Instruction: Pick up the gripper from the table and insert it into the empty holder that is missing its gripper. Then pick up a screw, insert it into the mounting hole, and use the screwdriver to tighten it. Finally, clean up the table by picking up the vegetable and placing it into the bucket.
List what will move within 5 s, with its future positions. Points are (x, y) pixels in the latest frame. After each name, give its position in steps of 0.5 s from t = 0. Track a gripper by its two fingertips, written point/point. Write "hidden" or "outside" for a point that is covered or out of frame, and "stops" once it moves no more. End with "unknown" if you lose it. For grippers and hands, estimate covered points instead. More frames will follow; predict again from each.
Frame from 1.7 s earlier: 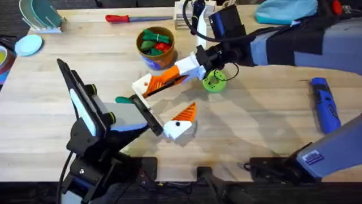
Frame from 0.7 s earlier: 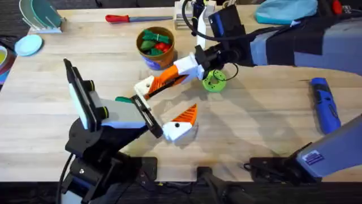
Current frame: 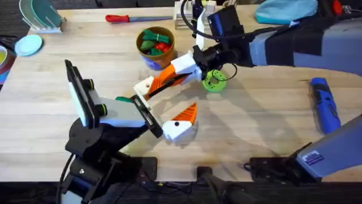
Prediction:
small black screw: (214, 72) (214, 72) (214, 72) (214, 72) hidden hidden hidden hidden hidden hidden (173, 68)
left gripper: (173, 78)/(196, 102) (174, 79)/(197, 103) (176, 80)/(197, 104) (177, 81)/(198, 107) stops
right gripper: (158, 79)/(162, 85) (161, 73)/(166, 80) (164, 66)/(170, 75) (182, 50)/(194, 58) (197, 75)/(209, 76) (203, 83)/(215, 77) (207, 82)/(218, 72) (210, 78)/(216, 72) (211, 74)/(214, 71) (199, 64)/(202, 62) (171, 67)/(175, 66)

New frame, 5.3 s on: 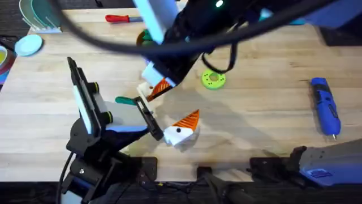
orange gripper finger insert: (163, 86) (163, 86) (163, 86) (163, 86) (163, 86) (163, 86) (163, 86) (163, 86) (164, 88) (171, 96) (171, 96)
small black screw: (151, 87) hidden hidden hidden (152, 87) hidden (152, 87) (152, 87) (153, 89) (159, 99) (159, 99)
left gripper: (178, 82)/(199, 109) (178, 82)/(199, 109) (178, 82)/(199, 109) (178, 83)/(199, 109) (178, 83)/(199, 109) (178, 83)/(199, 109) (178, 83)/(199, 109) (178, 83)/(199, 109) (179, 85)/(198, 108) (185, 93)/(190, 98) (185, 91)/(187, 94)
right gripper: (149, 86)/(153, 85) (149, 89)/(152, 87) (149, 89)/(152, 86) (149, 88)/(153, 86) (149, 89)/(154, 85) (139, 94)/(160, 80) (142, 73)/(169, 53) (196, 42)/(222, 15) (227, 55)/(254, 31) (234, 92)/(257, 69) (277, 70)/(305, 61)

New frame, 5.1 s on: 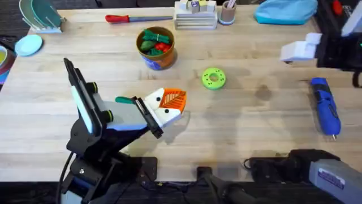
blue electric screwdriver: (326, 107) (326, 107) (326, 107) (326, 107) (326, 108) (327, 105) (327, 101) (331, 91) (334, 44) (273, 6) (172, 38)
right gripper: (287, 62)/(317, 57) (309, 80)/(347, 90) (299, 90)/(334, 93) (300, 91)/(333, 94) (300, 93)/(332, 94) (304, 92)/(333, 93) (310, 89)/(335, 91) (321, 79)/(340, 83) (334, 22)/(343, 22) (283, 0)/(300, 0) (160, 26)/(174, 16)

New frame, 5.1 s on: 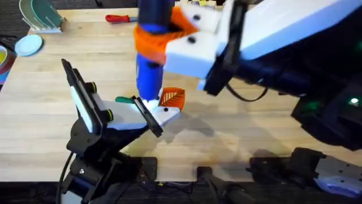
orange gripper finger insert: (170, 95) (170, 95) (170, 95) (170, 95) (170, 95) (170, 95) (170, 95) (170, 95) (170, 95) (160, 86) (151, 80)
small black screw: (157, 98) hidden (157, 98) (157, 98) (157, 98) (157, 98) (157, 98) (157, 98) (157, 98) (149, 88) (140, 83)
blue electric screwdriver: (152, 44) (149, 45) (148, 44) (147, 46) (150, 40) (163, 17) (227, 23) (291, 76) (287, 87) (290, 83) (290, 83)
left gripper: (183, 89)/(185, 91) (183, 89)/(185, 91) (183, 89)/(185, 91) (183, 89)/(185, 91) (183, 90)/(184, 91) (183, 90)/(184, 91) (183, 90)/(184, 91) (183, 90)/(184, 91) (183, 90)/(184, 91) (174, 81)/(193, 101) (165, 74)/(190, 94)
right gripper: (135, 31)/(149, 19) (132, 46)/(146, 29) (132, 48)/(145, 29) (131, 50)/(144, 31) (135, 41)/(148, 26) (146, 11)/(162, 4) (214, 23)/(227, 11) (281, 75)/(292, 67) (274, 87)/(287, 76) (261, 88)/(291, 71) (248, 83)/(283, 65)

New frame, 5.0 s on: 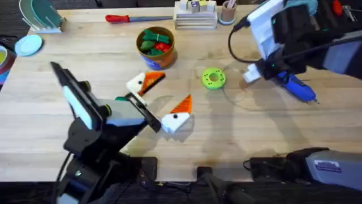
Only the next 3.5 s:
orange gripper finger insert: (151, 80) (106, 83) hidden hidden hidden (123, 92) (120, 62) (128, 48)
green toy cucumber: (130, 101) hidden (130, 101) (131, 100) (132, 99) (132, 92) (131, 63) (145, 51)
left gripper: (165, 74)/(190, 94) (117, 80)/(152, 83) (132, 87)/(155, 87) (130, 92)/(148, 89) (128, 98)/(141, 90) (125, 96)/(135, 85) (122, 67)/(134, 50) (131, 51)/(151, 21)
right gripper: (248, 83)/(283, 65) (251, 66)/(284, 54) (248, 66)/(282, 55) stops

